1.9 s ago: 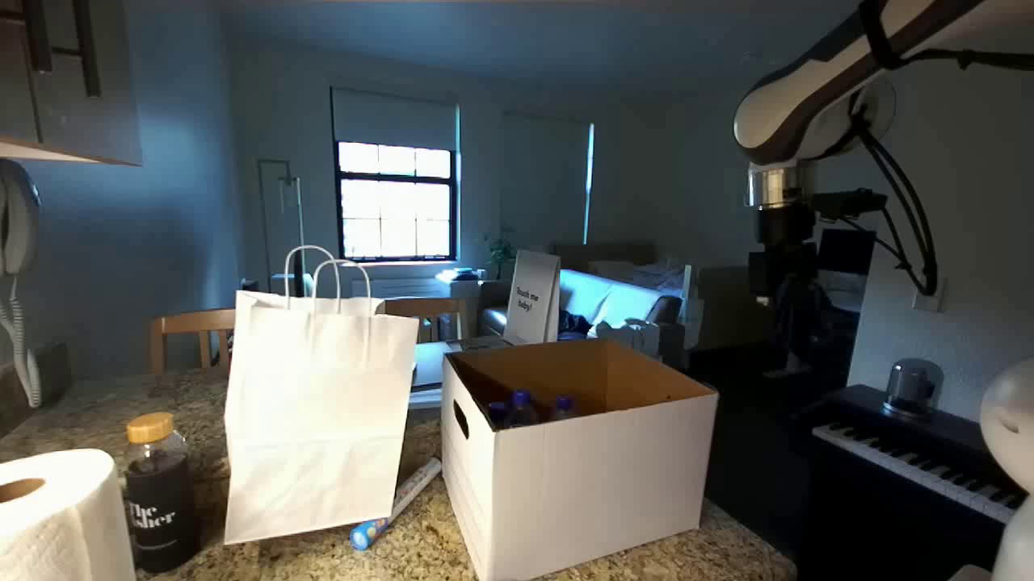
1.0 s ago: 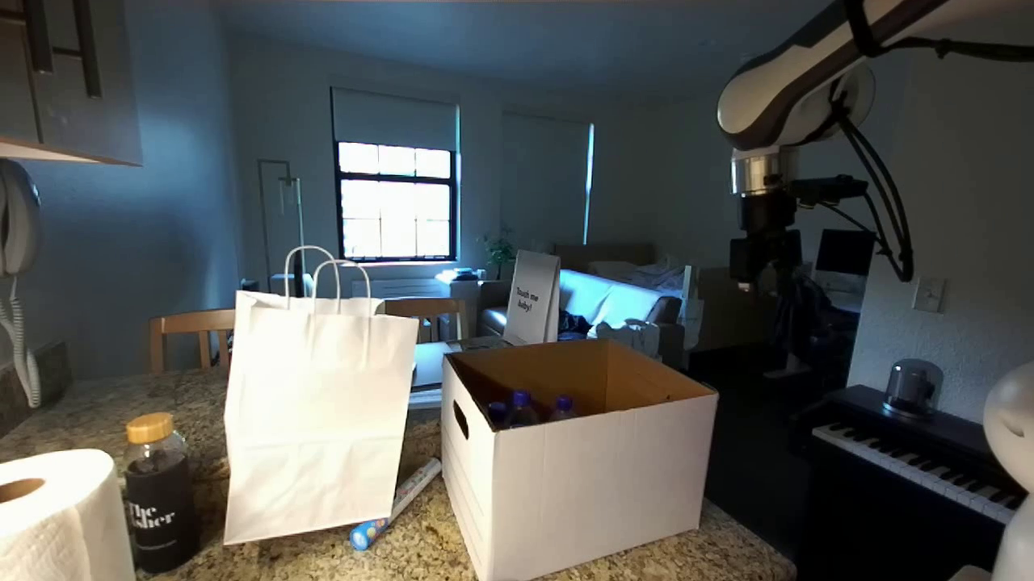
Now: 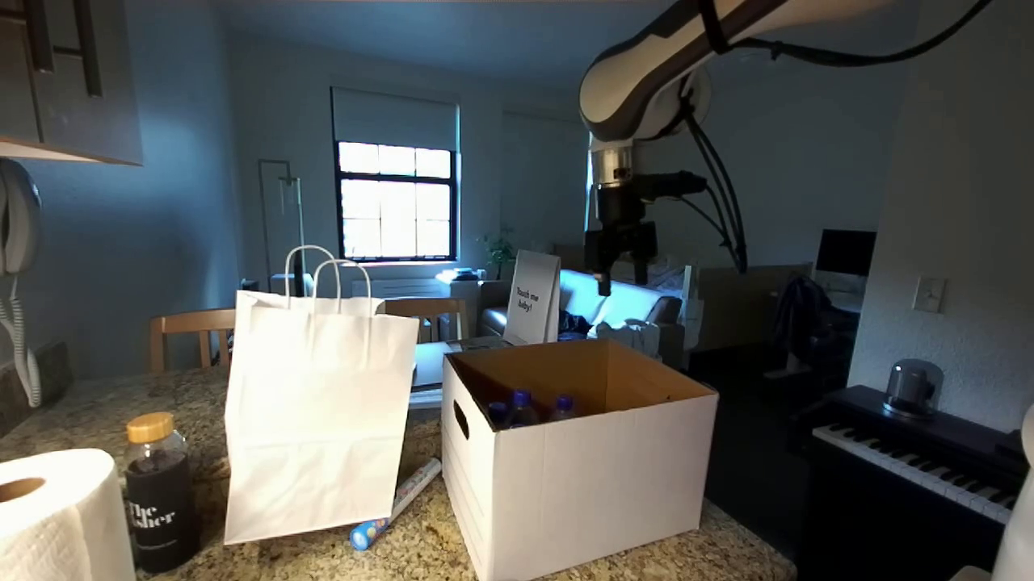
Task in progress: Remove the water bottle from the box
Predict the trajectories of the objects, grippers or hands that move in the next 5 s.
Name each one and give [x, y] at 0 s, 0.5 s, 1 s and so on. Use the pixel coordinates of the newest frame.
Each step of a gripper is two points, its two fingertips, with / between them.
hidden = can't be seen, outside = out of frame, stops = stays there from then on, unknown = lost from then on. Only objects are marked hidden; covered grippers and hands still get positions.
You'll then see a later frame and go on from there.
clear Fiji water bottle with blue cap: [522, 447] [522, 447] [522, 447] [522, 447] [522, 447] [522, 447] [522, 447] [523, 447] [522, 447] [529, 432] [571, 346]
gripper: [641, 285]/[607, 296] [566, 301]/[522, 303] [564, 304]/[520, 305] [555, 327]/[510, 326] [551, 377]/[504, 377] [551, 393]/[506, 393] [538, 398]/[511, 398] [531, 399]/[516, 399] [532, 403]/[515, 403] [531, 391]/[515, 392] [586, 298]/[568, 301]

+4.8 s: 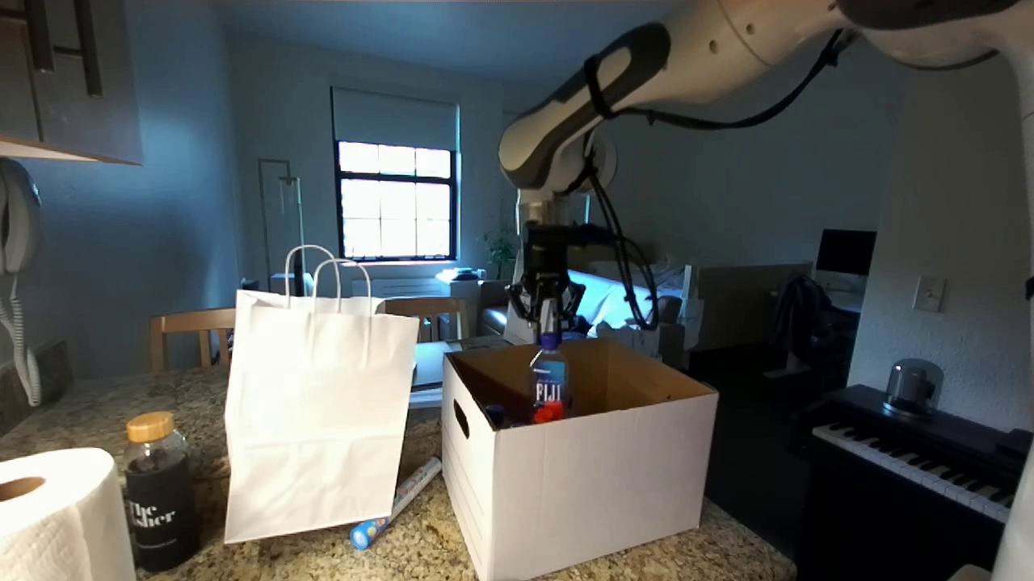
clear Fiji water bottle with blue cap: [549, 392] [604, 277] [545, 283] [479, 297] [441, 365] [419, 448] [418, 534] [343, 579] [332, 579] [320, 579] [313, 579]
gripper: [558, 342]/[541, 344] [604, 219]/[587, 224] [560, 155]/[544, 158] [483, 214]/[472, 218] [419, 293]/[412, 299] [408, 368]/[402, 378] [414, 462]/[410, 477] [325, 562]/outside outside [307, 579]/outside [289, 510]/outside

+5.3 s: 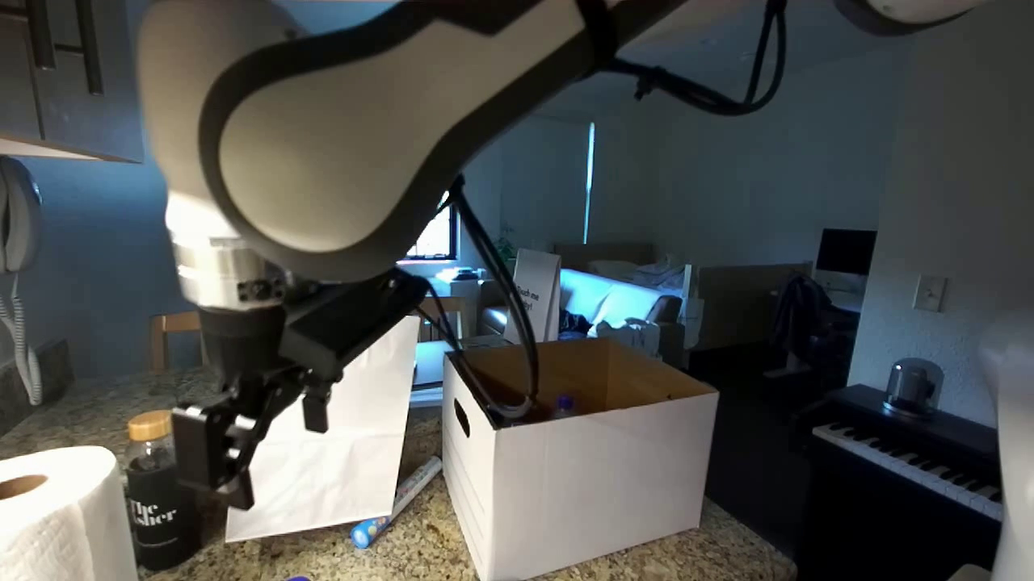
clear Fiji water bottle with blue cap: [498, 463] [498, 463] [498, 463] [498, 463] [498, 463] [498, 463] [498, 463] [498, 463] [499, 463] [506, 437] [526, 383]
gripper: [314, 434]/[242, 503] [449, 293]/[390, 315] [579, 241]/[531, 248] [593, 272]/[548, 271] [545, 330]/[498, 324] [534, 378]/[484, 370] [525, 406]/[475, 399] [519, 423]/[479, 415] [507, 424]/[488, 420] [515, 410]/[496, 407] [554, 324]/[534, 322]

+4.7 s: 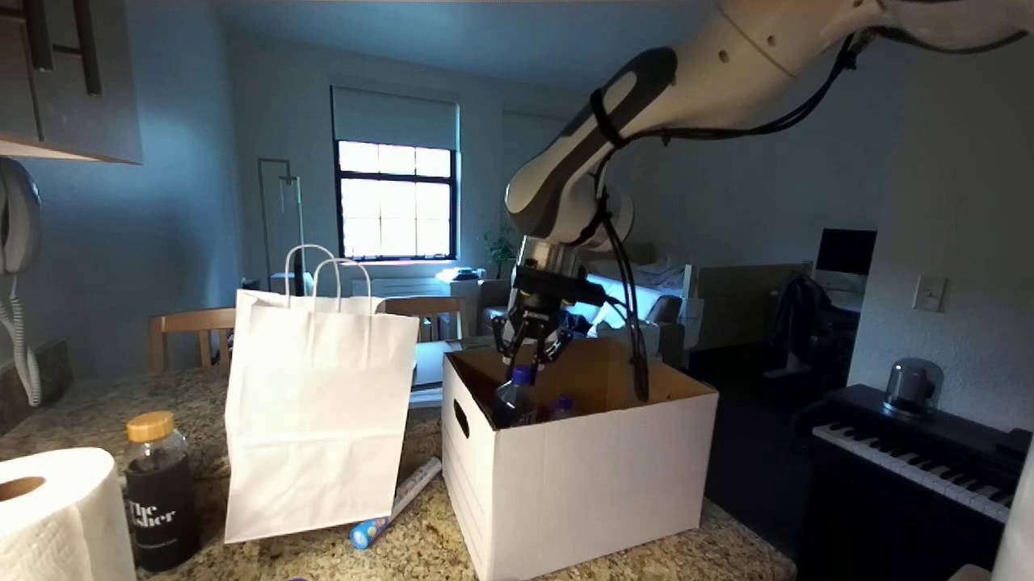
clear Fiji water bottle with blue cap: [509, 424] [535, 363] [561, 301] [542, 341] [492, 449] [461, 549] [454, 579] [465, 579] [486, 579] hidden hidden
gripper: [528, 387]/[509, 383] [567, 285]/[546, 284] [590, 205]/[569, 206] [586, 269]/[571, 276] [507, 377]/[495, 393] [462, 496]/[448, 521] outside outside outside [510, 579]/outside [522, 523]/[481, 568]

